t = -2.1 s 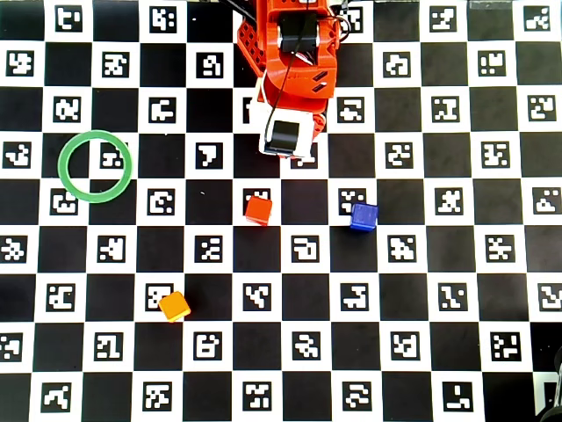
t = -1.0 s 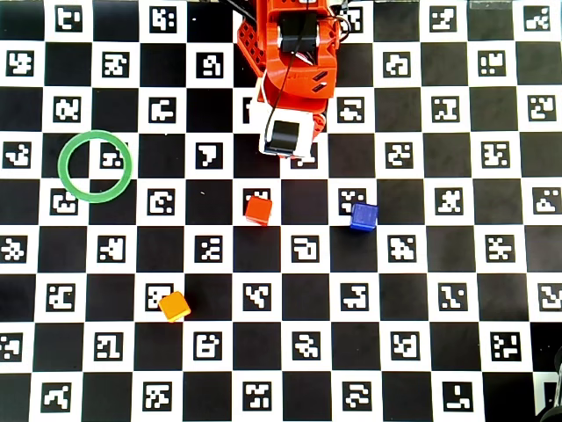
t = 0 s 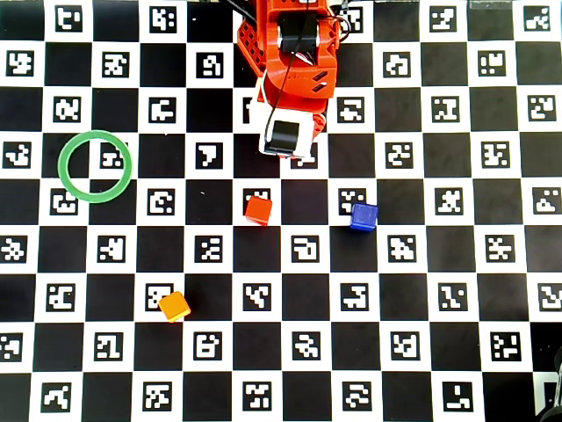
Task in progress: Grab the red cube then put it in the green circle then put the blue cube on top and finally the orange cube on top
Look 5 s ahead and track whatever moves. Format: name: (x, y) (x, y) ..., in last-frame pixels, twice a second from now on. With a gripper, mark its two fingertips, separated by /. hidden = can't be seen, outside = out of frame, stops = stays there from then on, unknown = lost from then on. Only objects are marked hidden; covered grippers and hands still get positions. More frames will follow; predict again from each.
red robot gripper: (289, 157)/(291, 149) (289, 157)/(291, 149) (289, 157)/(291, 149) (289, 157)/(291, 149) (289, 157)/(291, 149) (289, 157)/(291, 149) (308, 157)/(305, 146) (331, 156)/(322, 141) (332, 205)/(327, 167) (283, 232)/(292, 178) (261, 243)/(273, 189)

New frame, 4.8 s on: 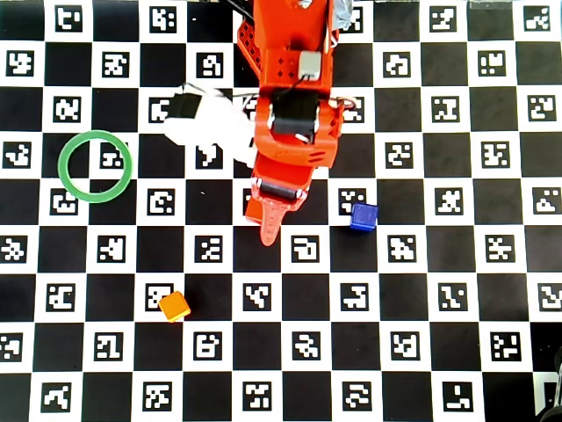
red robot gripper: (267, 244)/(279, 187) (252, 243)/(264, 191) (250, 247)/(262, 197) (251, 242)/(261, 198) (251, 235)/(260, 198) (252, 227)/(259, 197) (239, 220)/(244, 195) (187, 210)/(191, 184) (125, 190)/(126, 163) (91, 185)/(91, 158) (86, 184)/(87, 158)

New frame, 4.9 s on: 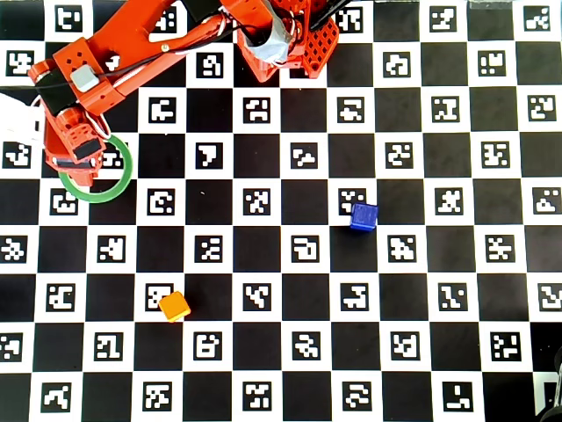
red robot gripper: (85, 185)/(86, 158) (90, 184)/(89, 157) (94, 183)/(92, 156) (97, 187)/(94, 154) (97, 203)/(94, 151) (96, 212)/(94, 151) (93, 215)/(94, 151) (89, 218)/(95, 151) (137, 231)/(150, 158) (238, 247)/(249, 171) (339, 253)/(338, 183)

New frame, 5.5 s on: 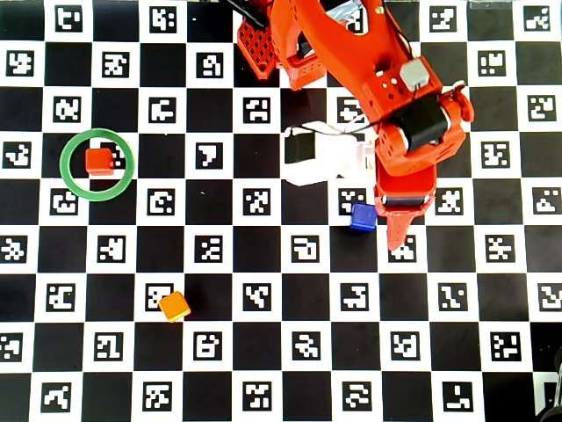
blue cube: (364, 217) (364, 217) (364, 217) (364, 217) hidden hidden hidden hidden hidden (117, 188) (99, 169)
red robot gripper: (393, 249)/(393, 193) (377, 249)/(383, 199) (370, 246)/(377, 200) (366, 251)/(372, 205) (366, 241)/(370, 205) (362, 233)/(367, 206) (339, 234)/(344, 208) (279, 230)/(283, 202) (202, 220)/(206, 191) (126, 210)/(129, 180) (96, 190)/(95, 159)

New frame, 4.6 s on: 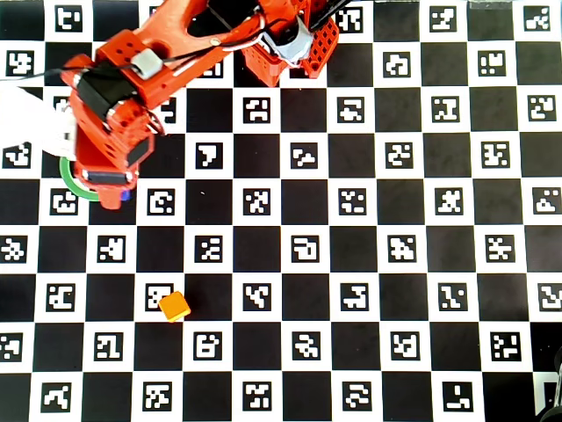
blue cube: (117, 188) (95, 164) (103, 159) (107, 155) (100, 156) stops
red robot gripper: (111, 207)/(113, 178) (92, 186)/(90, 155) (99, 181)/(95, 150) (103, 178)/(98, 147) (96, 178)/(94, 147) (92, 179)/(92, 147) (93, 178)/(92, 147) (93, 178)/(92, 147) (94, 183)/(92, 146) (90, 191)/(91, 145) (83, 199)/(89, 142)

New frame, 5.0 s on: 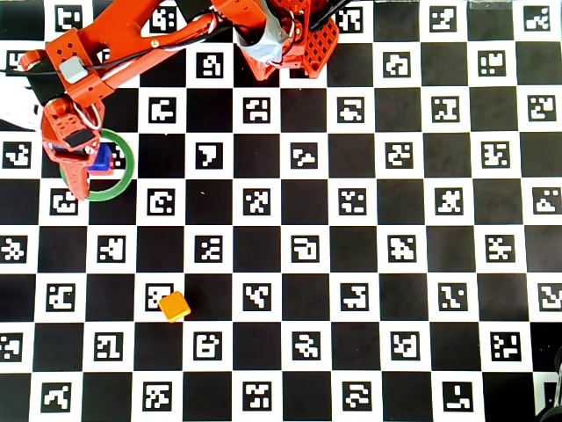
red robot gripper: (83, 199)/(89, 142) (83, 200)/(90, 143) (93, 216)/(105, 158) (117, 247)/(138, 188) (157, 278)/(179, 219) (184, 297)/(206, 245) (181, 314)/(205, 272) (163, 324)/(190, 287) (148, 329)/(181, 293) (148, 330)/(181, 294) (153, 322)/(179, 295)

